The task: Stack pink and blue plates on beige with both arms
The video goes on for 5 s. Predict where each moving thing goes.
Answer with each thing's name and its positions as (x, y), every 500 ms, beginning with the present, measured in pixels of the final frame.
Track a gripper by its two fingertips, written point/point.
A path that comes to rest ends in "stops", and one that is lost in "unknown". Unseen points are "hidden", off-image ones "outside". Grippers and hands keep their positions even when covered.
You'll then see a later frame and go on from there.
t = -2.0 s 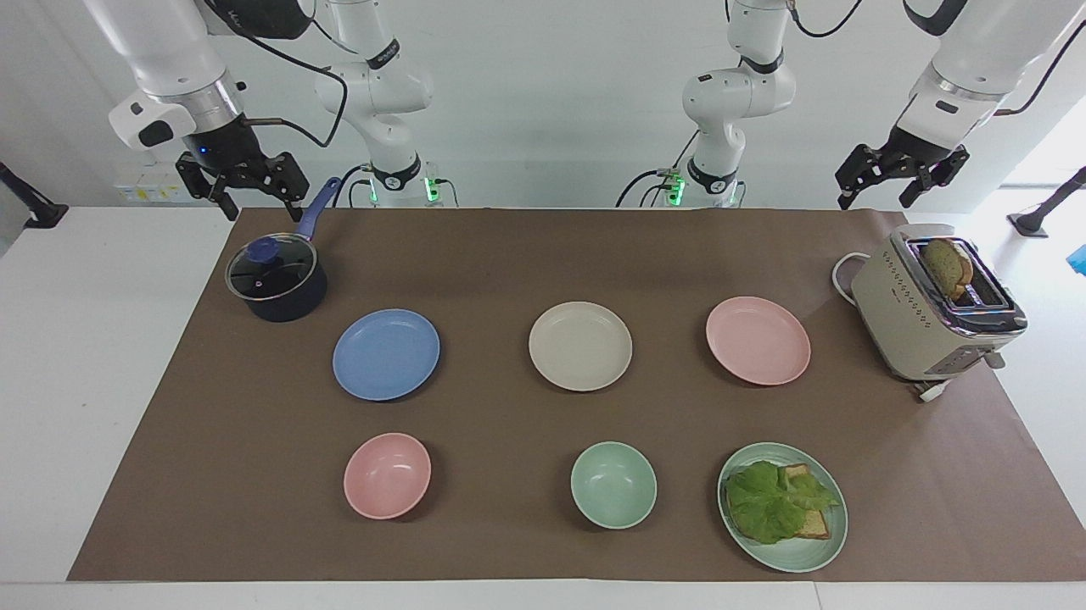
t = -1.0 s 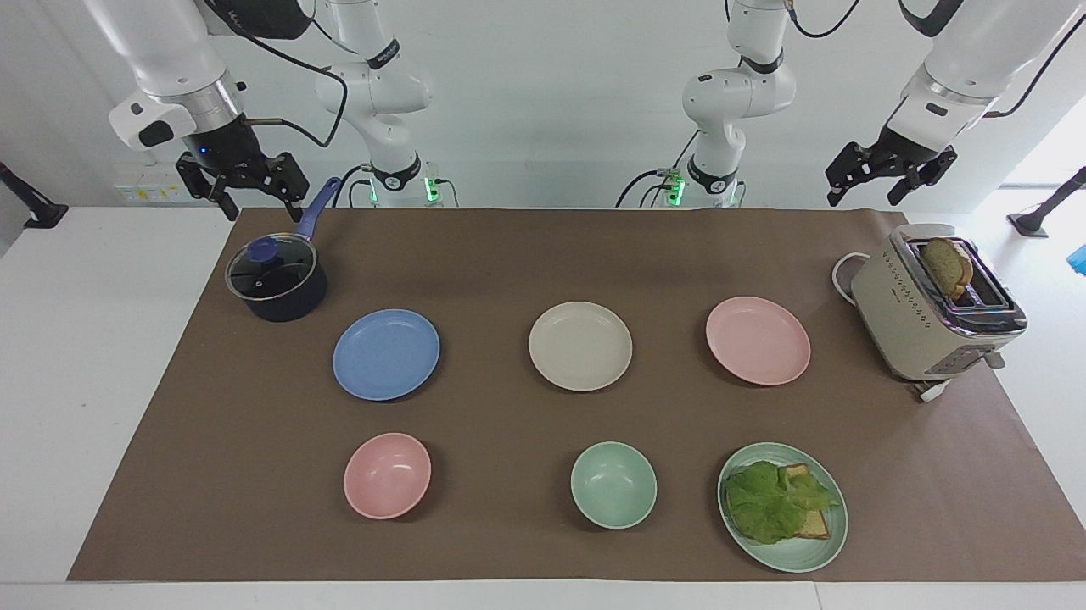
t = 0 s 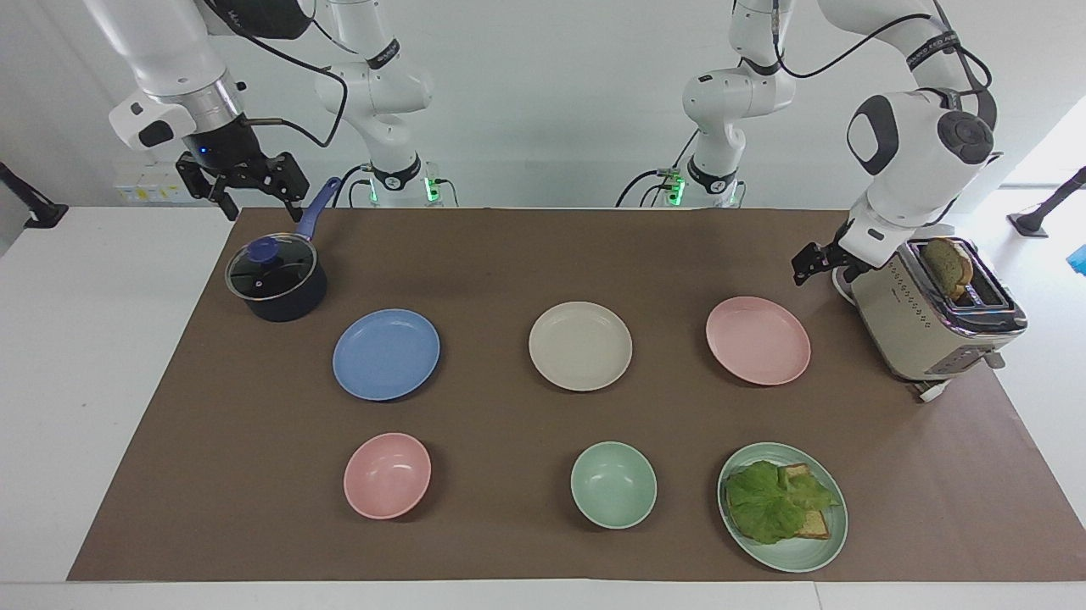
pink plate: (758, 341) (758, 341) (758, 341) (758, 341) (757, 339) (745, 335) (687, 330) (623, 332) (591, 339) (582, 341) (582, 343)
robot's left gripper: (800, 282)/(847, 279) (791, 318)/(834, 314) (785, 333)/(825, 328) (788, 334)/(812, 331) (800, 329)/(804, 329) (794, 321)/(797, 321) (730, 314)/(732, 314) (669, 316)/(671, 315) (636, 323)/(638, 323) (624, 326)/(629, 325) (620, 331)/(654, 324)
robot's right gripper: (236, 216)/(296, 217) (236, 216)/(296, 217) (236, 216)/(296, 217) (236, 216)/(296, 218) (235, 216)/(295, 218) (236, 217)/(296, 218) (243, 235)/(303, 235) (264, 279)/(321, 280) (278, 306)/(332, 305) (284, 322)/(335, 320) (293, 331)/(342, 329)

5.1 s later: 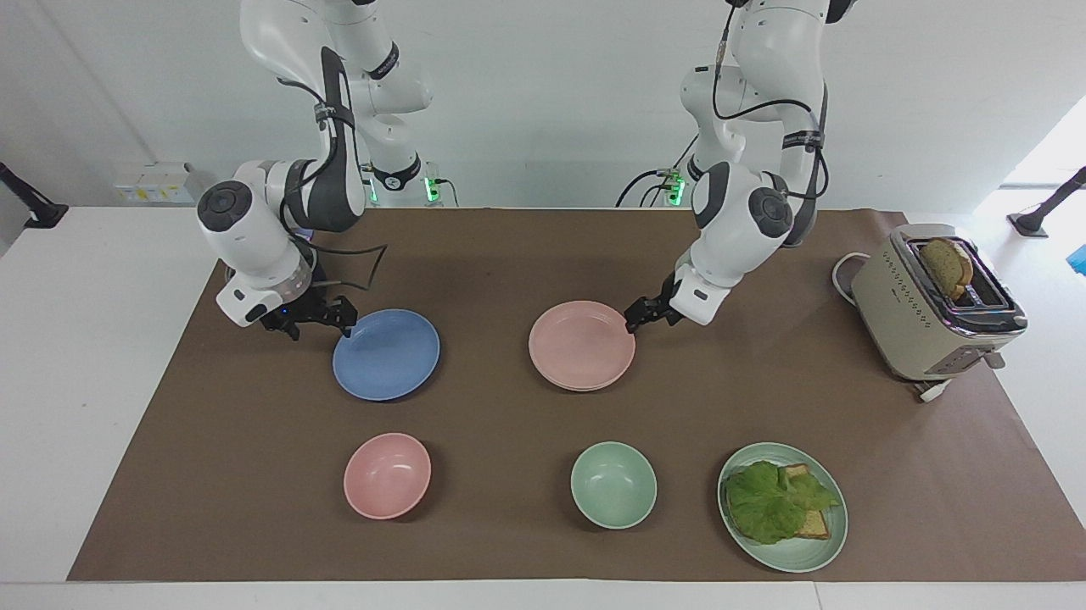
blue plate: (385, 354) (385, 354) (385, 354) (387, 351) (399, 341) (453, 334) (532, 334) (571, 336) (580, 340) stops
robot's left gripper: (630, 331)/(667, 324) (749, 316)/(789, 305) (826, 292)/(874, 283) (853, 262)/(906, 253) (859, 247)/(914, 238) stops
robot's right gripper: (297, 336)/(346, 334) (319, 358)/(363, 352) (322, 359)/(357, 354) (337, 356)/(344, 355) (334, 339)/(337, 339) (392, 329)/(395, 329) (487, 322)/(490, 322) (527, 328)/(530, 328) (533, 332)/(536, 332) stops

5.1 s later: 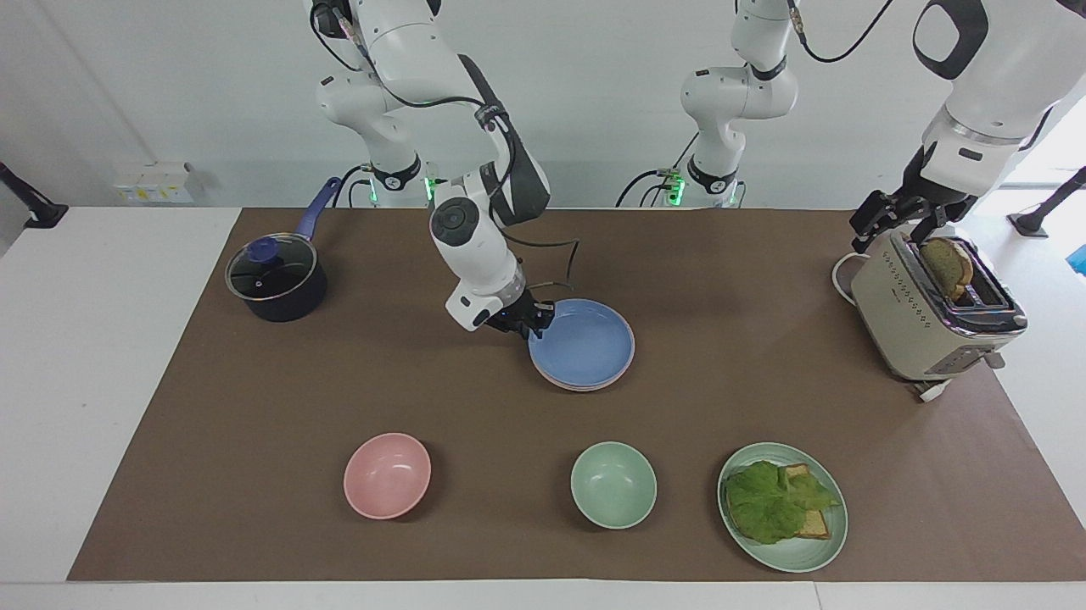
robot's right gripper: (526, 336)/(538, 335) (504, 340)/(548, 336) (434, 355)/(484, 352) (388, 335)/(440, 334) (346, 306)/(398, 308) (282, 286)/(334, 287) (253, 254)/(309, 256) (236, 208)/(296, 211) stops

